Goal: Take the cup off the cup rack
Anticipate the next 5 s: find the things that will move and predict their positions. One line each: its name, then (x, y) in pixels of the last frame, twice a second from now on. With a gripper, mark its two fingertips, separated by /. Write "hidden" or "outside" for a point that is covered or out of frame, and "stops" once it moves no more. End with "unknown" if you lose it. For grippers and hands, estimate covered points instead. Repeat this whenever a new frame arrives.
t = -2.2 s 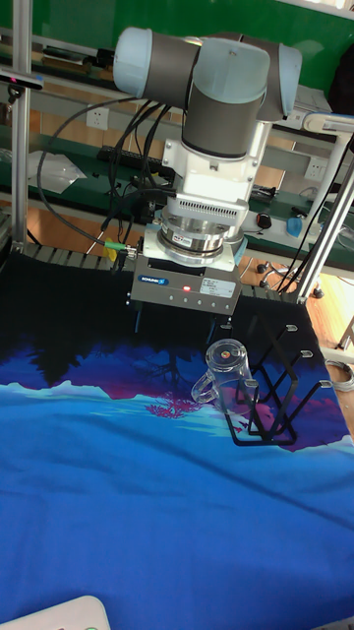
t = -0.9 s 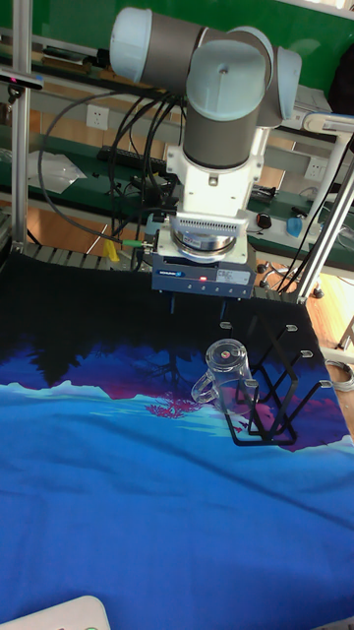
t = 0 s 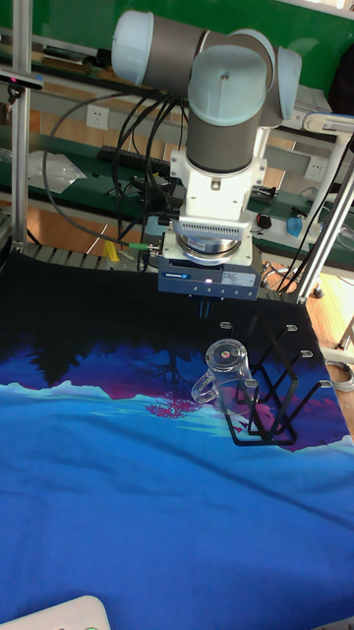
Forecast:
robot gripper: (200, 316)/(206, 317) (194, 316)/(200, 317) (195, 316)/(201, 316) (195, 315)/(201, 316) (199, 315)/(205, 316) (201, 315)/(207, 316) (203, 316)/(209, 317) (203, 316)/(209, 317) (202, 316)/(209, 317) (202, 316)/(209, 317) (208, 327)/(214, 327)

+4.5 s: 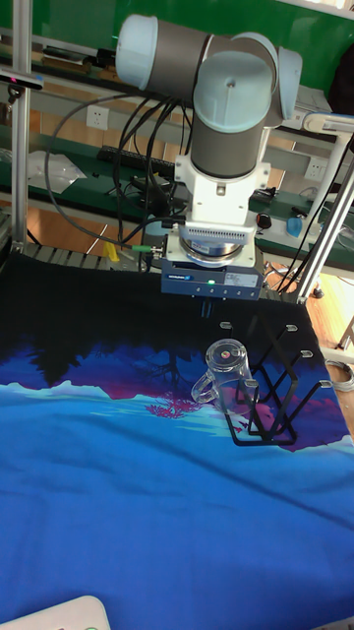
robot gripper: (202, 316)/(209, 317) (208, 327)/(214, 327) (213, 337)/(219, 337) (216, 339)/(223, 339) (215, 332)/(221, 332) (213, 330)/(220, 330) (212, 335)/(222, 335) (209, 357)/(235, 354) (194, 357)/(244, 348) (194, 366)/(247, 353) (198, 368)/(250, 355)

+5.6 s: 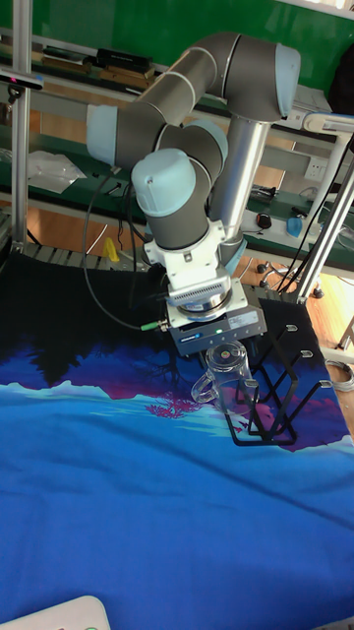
clear glass mug: (228, 379) (228, 379) (228, 379) (227, 379) (227, 378) (229, 375) (226, 368) (230, 361) (230, 356) (228, 346) (223, 336)
robot gripper: (204, 369)/(255, 355) (202, 368)/(253, 355) (201, 368)/(252, 355) (203, 367)/(249, 356) (204, 366)/(248, 356) (207, 361)/(250, 352) (204, 354)/(248, 345) (206, 348)/(252, 338) (205, 342)/(253, 333) (203, 332)/(252, 322) (197, 321)/(249, 312)

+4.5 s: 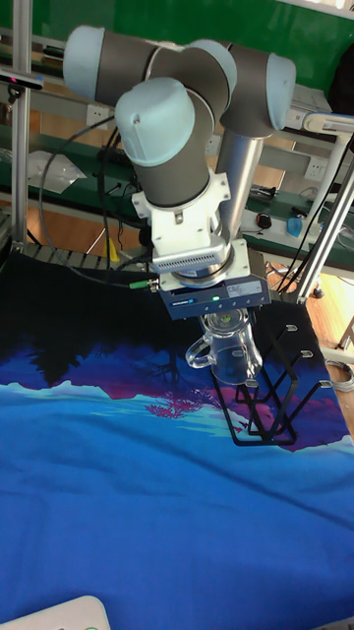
clear glass mug: (228, 346) (223, 336) (185, 343) (146, 354) (134, 365) (121, 376) (122, 384) (121, 391) stops
robot gripper: (203, 332)/(252, 322) (197, 321)/(249, 312) (165, 325)/(213, 320) (130, 333)/(177, 332) (119, 343)/(164, 343) (108, 354)/(152, 354) (109, 362)/(153, 362) (108, 371)/(153, 370) (105, 373)/(157, 370) (105, 375)/(164, 369) (110, 377)/(171, 370)

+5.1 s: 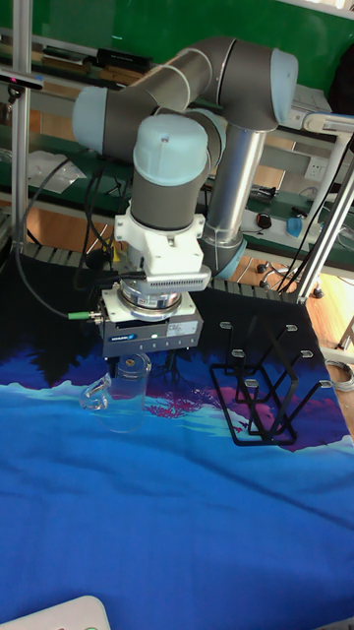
clear glass mug: (121, 392) (130, 381) (142, 368) (170, 352) (176, 349) stops
robot gripper: (112, 378)/(174, 370) (125, 361)/(182, 353) (143, 343)/(196, 333) (159, 336)/(211, 326) (139, 351)/(194, 339) (117, 361)/(173, 350) (120, 368)/(178, 357) (127, 375)/(186, 364) (128, 369)/(184, 358) (129, 363)/(181, 352) (119, 361)/(171, 353)

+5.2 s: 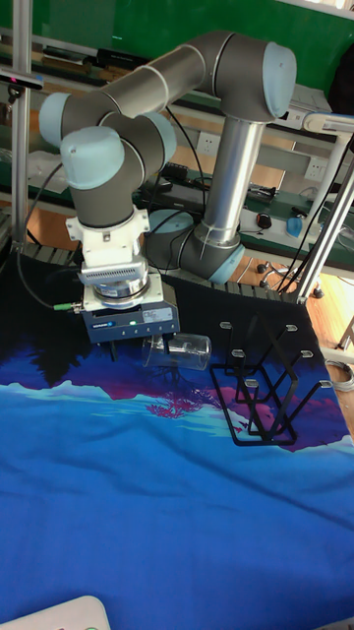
robot gripper: (115, 360)/(167, 353) (120, 341)/(169, 333) (128, 329)/(173, 321) (138, 338)/(183, 329) (149, 347)/(194, 337) (146, 347)/(192, 337) (143, 344)/(189, 333) (134, 339)/(180, 331) (137, 342)/(183, 332) (140, 345)/(185, 333) (138, 350)/(183, 339)

